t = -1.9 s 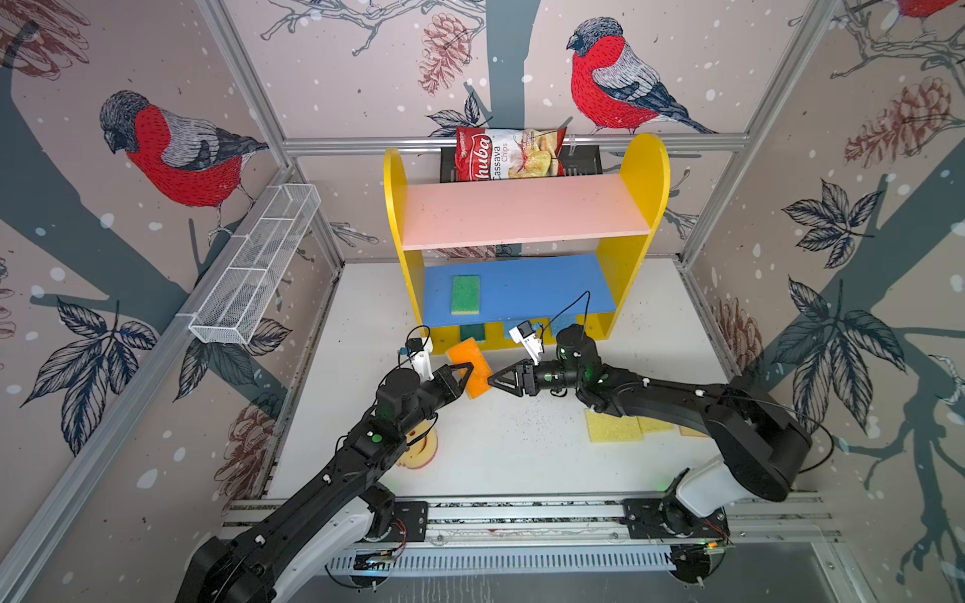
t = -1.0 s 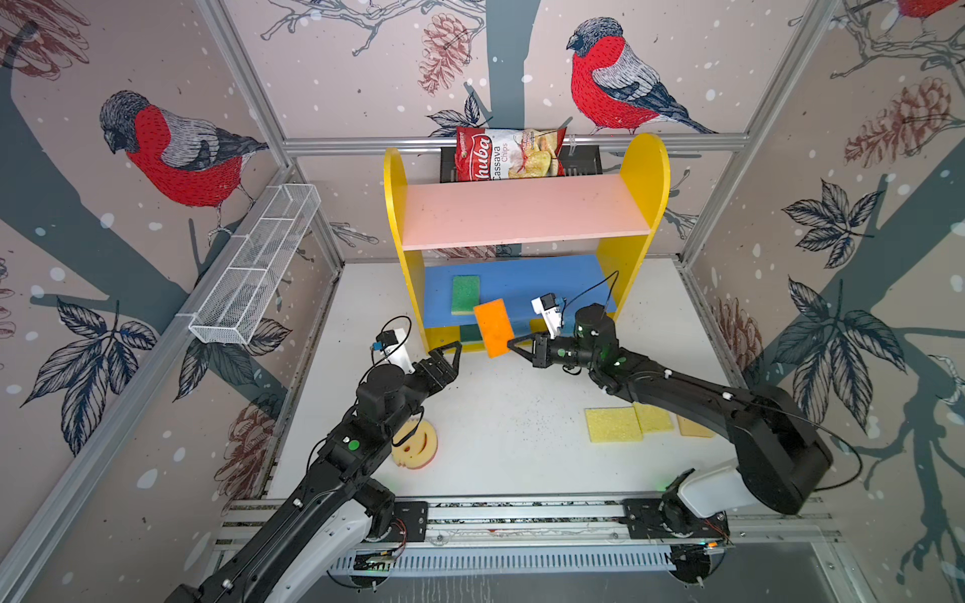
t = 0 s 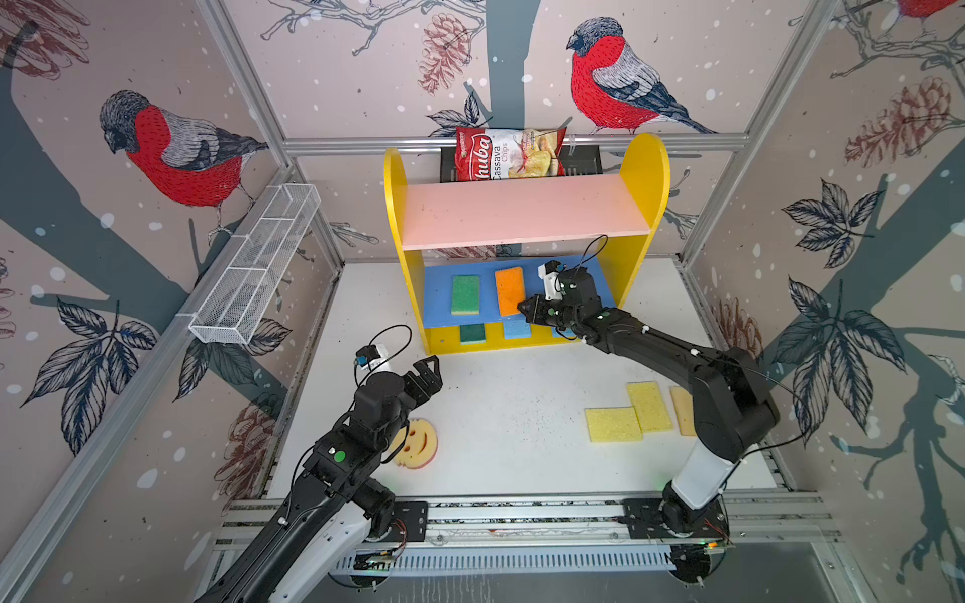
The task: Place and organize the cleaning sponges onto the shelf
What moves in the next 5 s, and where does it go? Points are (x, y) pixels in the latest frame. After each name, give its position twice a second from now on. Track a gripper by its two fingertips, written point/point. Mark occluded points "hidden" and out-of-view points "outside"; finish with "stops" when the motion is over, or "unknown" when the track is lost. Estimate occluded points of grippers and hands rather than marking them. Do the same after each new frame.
yellow rectangular sponge: (614, 425) (614, 425) (614, 425) (614, 425) (614, 425) (614, 425) (614, 425) (614, 425) (607, 429) (600, 433) (597, 436)
robot's left gripper: (407, 377)/(436, 359) (408, 378)/(438, 359) (410, 378)/(439, 359) (410, 378)/(440, 359) (410, 377)/(440, 359) (409, 377)/(439, 358) (418, 380)/(448, 363) (442, 373)/(472, 361) stops
robot's right gripper: (517, 306)/(518, 306) (516, 307)/(519, 308) (516, 306)/(523, 308) (516, 303)/(526, 306) (525, 298)/(538, 301) (547, 323)/(548, 323) (574, 358)/(588, 363) (598, 396)/(608, 400) (561, 406)/(571, 409) (517, 396)/(528, 394) (584, 415)/(596, 418)

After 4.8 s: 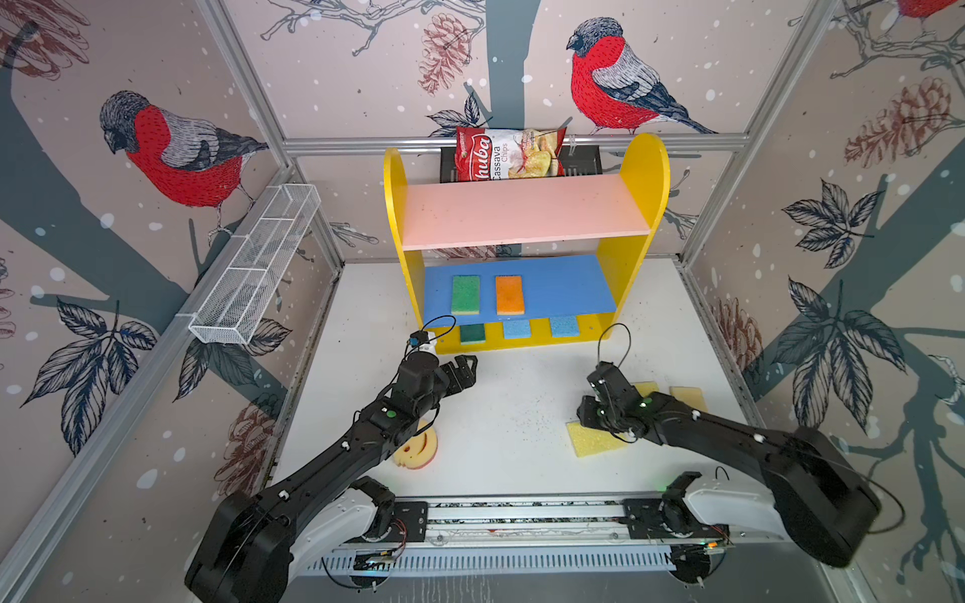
tan sponge: (692, 412) (692, 412) (692, 412) (692, 412) (692, 412) (691, 411) (674, 406) (612, 394) (589, 390) stops
yellow rectangular sponge: (596, 436) (598, 438) (600, 439) (600, 439) (600, 439) (600, 439) (597, 440) (578, 454) (570, 461) stops
yellow rectangular sponge: (650, 407) (650, 407) (650, 407) (650, 407) (650, 407) (650, 407) (639, 406) (587, 403) (565, 403) stops
robot's right gripper: (577, 412)/(589, 415) (557, 403)/(569, 405) (527, 398)/(539, 398) (588, 413)/(607, 417) (657, 374)/(678, 395) (686, 379)/(711, 414) (669, 384)/(693, 416) (601, 377)/(627, 402) (593, 358)/(619, 381) (616, 383)/(637, 400) (596, 389)/(606, 394)

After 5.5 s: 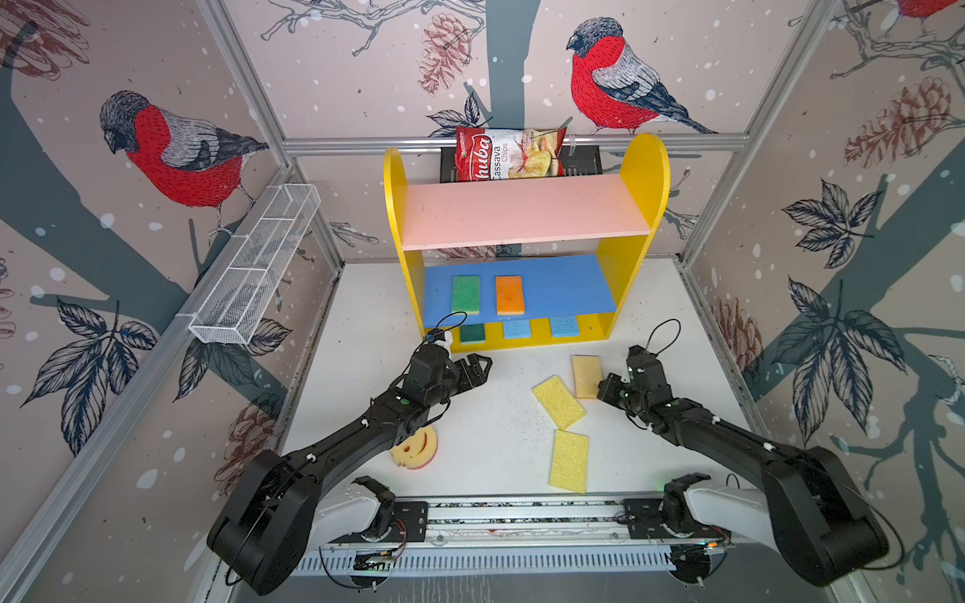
tan sponge: (588, 377) (585, 352) (573, 324) (575, 304) (565, 294) (563, 290) (564, 289) (561, 288) stops
robot's left gripper: (466, 371)/(491, 361) (480, 368)/(505, 360) (497, 359)/(522, 355) (507, 368)/(533, 365) (524, 331)/(554, 331) (541, 312)/(569, 311) (549, 304)/(576, 302) (548, 304)/(575, 302) (538, 300)/(565, 297) stops
robot's right gripper: (600, 385)/(601, 385) (599, 360)/(599, 360) (586, 336)/(586, 336) (591, 309)/(591, 309) (578, 301)/(578, 301) (577, 295)/(577, 295) (573, 294)/(578, 295) (568, 292)/(570, 292) stops

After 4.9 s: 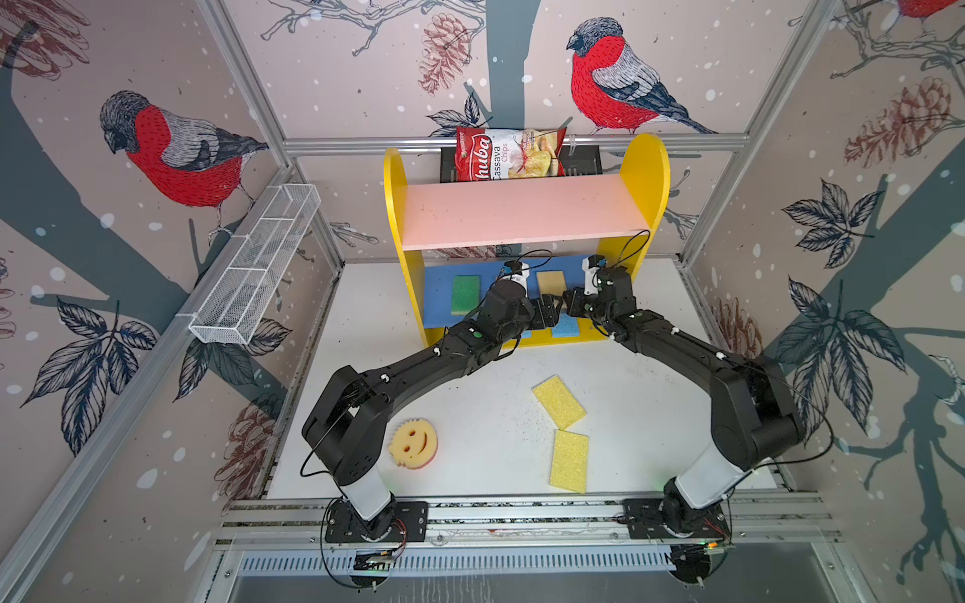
robot's left gripper: (534, 302)/(562, 299) (535, 303)/(562, 300) (535, 303)/(563, 301) (534, 304)/(562, 301) (525, 307)/(553, 304) (504, 312)/(534, 308) (495, 319)/(525, 314) (495, 320)/(524, 315) (474, 322)/(505, 316) (426, 356)/(457, 344) (431, 369)/(460, 357)
robot's right gripper: (564, 294)/(568, 295) (563, 292)/(575, 294) (563, 288)/(577, 290) (565, 290)/(579, 292) (561, 295)/(564, 295) (551, 304)/(553, 304) (559, 300)/(561, 300) (560, 299)/(562, 299) (576, 296)/(581, 297) (594, 340)/(602, 343) (582, 306)/(602, 310)

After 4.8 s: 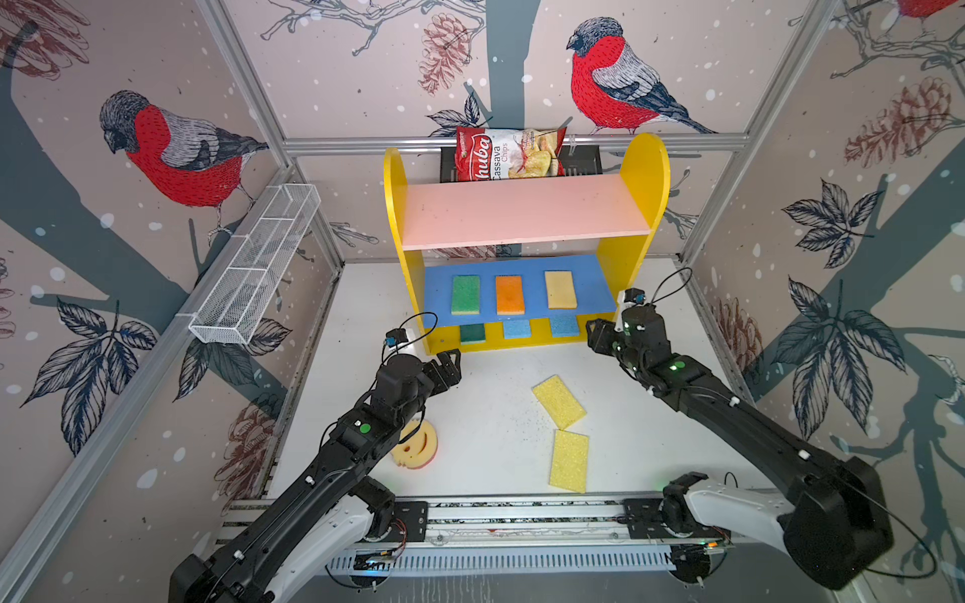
robot's left gripper: (428, 364)/(458, 352) (433, 373)/(462, 361) (434, 376)/(463, 363) (437, 375)/(466, 362) (436, 374)/(465, 361) (436, 374)/(465, 362) (437, 373)/(466, 360) (439, 371)/(468, 358) (440, 369)/(468, 356) (423, 381)/(450, 365) (416, 403)/(442, 383)
robot's right gripper: (587, 324)/(607, 329) (578, 293)/(600, 297) (565, 283)/(588, 286) (559, 286)/(583, 288) (560, 286)/(575, 287) (557, 285)/(570, 285) (560, 283)/(578, 284) (559, 278)/(578, 278) (573, 279)/(592, 282) (583, 342)/(603, 346) (567, 383)/(586, 385)

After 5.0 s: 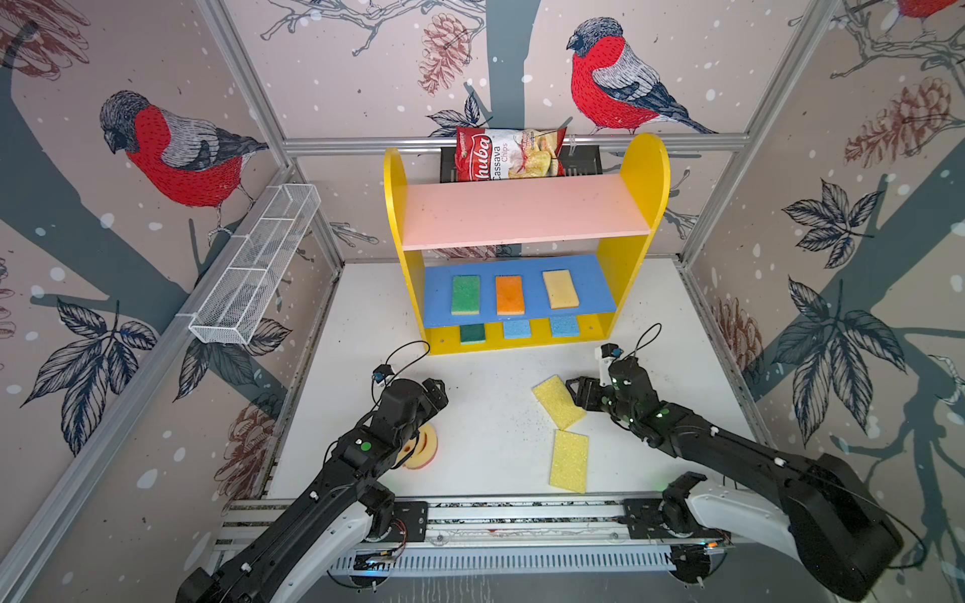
yellow rectangular sponge: (559, 401) (545, 404) (533, 404) (532, 403) (530, 402) (521, 399) (501, 377) (479, 377) (474, 371) (473, 347) (476, 286)
round smiley-face sponge: (415, 443) (419, 438) (428, 428) (440, 420) stops
robot's left gripper: (416, 403)/(442, 383) (425, 411)/(449, 391) (441, 397)/(464, 378) (455, 392)/(477, 376) (446, 393)/(467, 377) (443, 400)/(464, 383) (458, 394)/(481, 379) (464, 382)/(480, 371) (472, 366)/(473, 366) (468, 346)/(469, 346) (469, 286)/(471, 286)
robot's right gripper: (567, 383)/(586, 385) (553, 403)/(560, 402) (539, 396)/(541, 396) (540, 393)/(544, 392) (532, 393)/(551, 389) (525, 395)/(527, 394) (506, 369)/(507, 369) (480, 370)/(481, 369) (479, 365)/(493, 357) (495, 341)/(512, 331) (490, 324)/(510, 314)

